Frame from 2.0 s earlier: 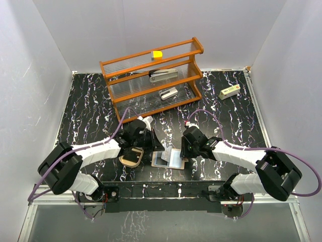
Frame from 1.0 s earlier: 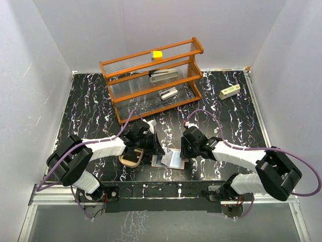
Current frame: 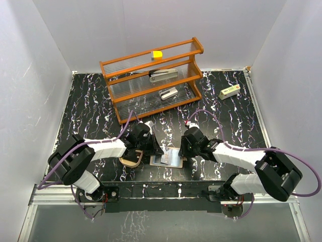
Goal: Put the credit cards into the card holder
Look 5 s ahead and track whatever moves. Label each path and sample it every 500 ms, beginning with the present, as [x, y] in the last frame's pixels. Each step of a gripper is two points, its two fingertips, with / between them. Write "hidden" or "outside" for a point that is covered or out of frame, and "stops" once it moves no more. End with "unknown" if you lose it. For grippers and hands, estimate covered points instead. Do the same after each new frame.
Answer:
silver printed credit card: [167, 156] [168, 157] [169, 157] [169, 158] [169, 158] [170, 159] [170, 159] [170, 158] [171, 158] stops
robot's left gripper: [163, 153]/[164, 153] [165, 154]/[165, 154] [163, 154]/[167, 153] [162, 155]/[167, 153] [162, 155]/[169, 154] [165, 157]/[171, 156] [162, 154]/[170, 153] [165, 155]/[172, 154] [168, 156]/[175, 155] [163, 151]/[170, 149] [142, 143]/[150, 140]
robot's right gripper: [179, 154]/[182, 154] [179, 154]/[182, 154] [178, 155]/[183, 155] [178, 156]/[184, 156] [180, 158]/[184, 158] [180, 158]/[183, 158] [180, 156]/[182, 156] [179, 155]/[181, 155] [179, 151]/[181, 151] [182, 147]/[188, 147] [171, 144]/[176, 144]

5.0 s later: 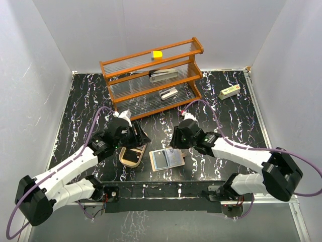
robot's left gripper: [142, 143]/[150, 140] [143, 149]/[151, 146] [148, 152]/[155, 148] [152, 154]/[159, 151] [152, 156]/[160, 153] [153, 157]/[161, 154] [154, 157]/[162, 154] [155, 157]/[163, 153] [158, 155]/[165, 152] [163, 152]/[170, 149] [167, 151]/[174, 149]
robot's right gripper: [170, 144]/[175, 144] [163, 153]/[167, 153] [163, 154]/[165, 154] [163, 156]/[165, 156] [163, 156]/[165, 156] [163, 156]/[165, 156] [163, 156]/[165, 156] [163, 156]/[165, 156] [164, 156]/[166, 155] [168, 154]/[171, 154] [177, 149]/[181, 148]

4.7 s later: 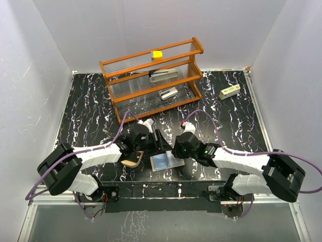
robot's left gripper: [165, 151]/[172, 148] [167, 150]/[174, 147] [146, 141]/[155, 138] [119, 141]/[128, 135] [118, 147]/[124, 140] [113, 148]/[118, 140] [114, 150]/[118, 141] [114, 149]/[119, 140] [115, 149]/[119, 140] [115, 149]/[119, 140] [114, 144]/[119, 136]
robot's right gripper: [172, 151]/[176, 151] [177, 147]/[183, 147] [172, 144]/[178, 143] [152, 142]/[159, 138] [133, 146]/[141, 136] [132, 148]/[139, 137] [132, 147]/[138, 138] [132, 148]/[136, 141] [133, 148]/[136, 144] [134, 144]/[135, 143] [136, 142]/[137, 140]

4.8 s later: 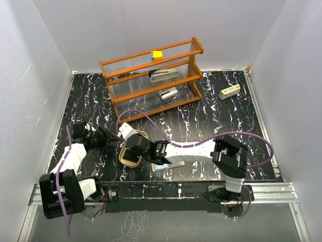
robot's left gripper: [115, 147]/[120, 139] [114, 141]/[119, 134] [121, 141]/[126, 136] [137, 145]/[140, 144] [151, 154]/[152, 154] [151, 156]/[152, 156] stops
robot's right gripper: [135, 142]/[136, 140] [137, 139]/[138, 138] [146, 138]/[147, 137] [164, 144]/[165, 143] [170, 151]/[171, 151] [172, 152]/[173, 152] [173, 153]/[174, 153] [174, 153]/[175, 153] [173, 156]/[174, 156] stops

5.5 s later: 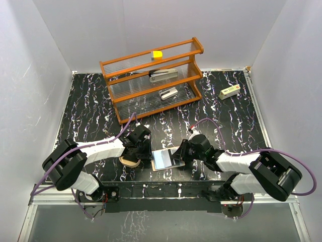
robot's left gripper: [152, 158]/[153, 158] [153, 157]/[154, 157] [155, 157]/[156, 157] [155, 157]/[156, 157] [149, 152]/[155, 151] [125, 139]/[132, 136] [113, 144]/[119, 139] stops
robot's right gripper: [171, 156]/[173, 157] [169, 157]/[171, 158] [167, 156]/[171, 157] [166, 157]/[170, 157] [166, 155]/[173, 155] [157, 140]/[166, 138] [139, 142]/[148, 135] [129, 151]/[136, 140] [134, 147]/[138, 138] [134, 144]/[137, 140] [135, 143]/[137, 140]

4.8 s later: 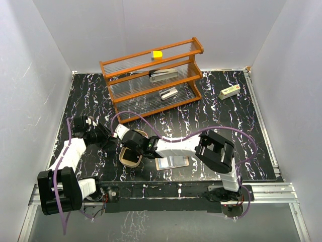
white printed credit card: hidden hidden hidden hidden hidden hidden [131, 130] [132, 131] [137, 134] [150, 142] [156, 146]
robot's left gripper: [115, 143]/[118, 137] [115, 142]/[119, 137] [115, 140]/[119, 134] [116, 134]/[120, 130] [122, 130]/[125, 126] [126, 129]/[125, 125] [126, 129]/[126, 128] [127, 131]/[127, 131] [131, 130]/[132, 130] [147, 139]/[148, 139] [154, 145]/[155, 145]
robot's right gripper: [134, 144]/[137, 140] [135, 141]/[137, 139] [137, 138]/[138, 136] [139, 134]/[140, 133] [146, 130]/[147, 129] [137, 127]/[138, 127] [135, 129]/[135, 129] [137, 132]/[141, 132] [158, 138]/[165, 137] [177, 146]/[186, 144] [181, 153]/[191, 152]

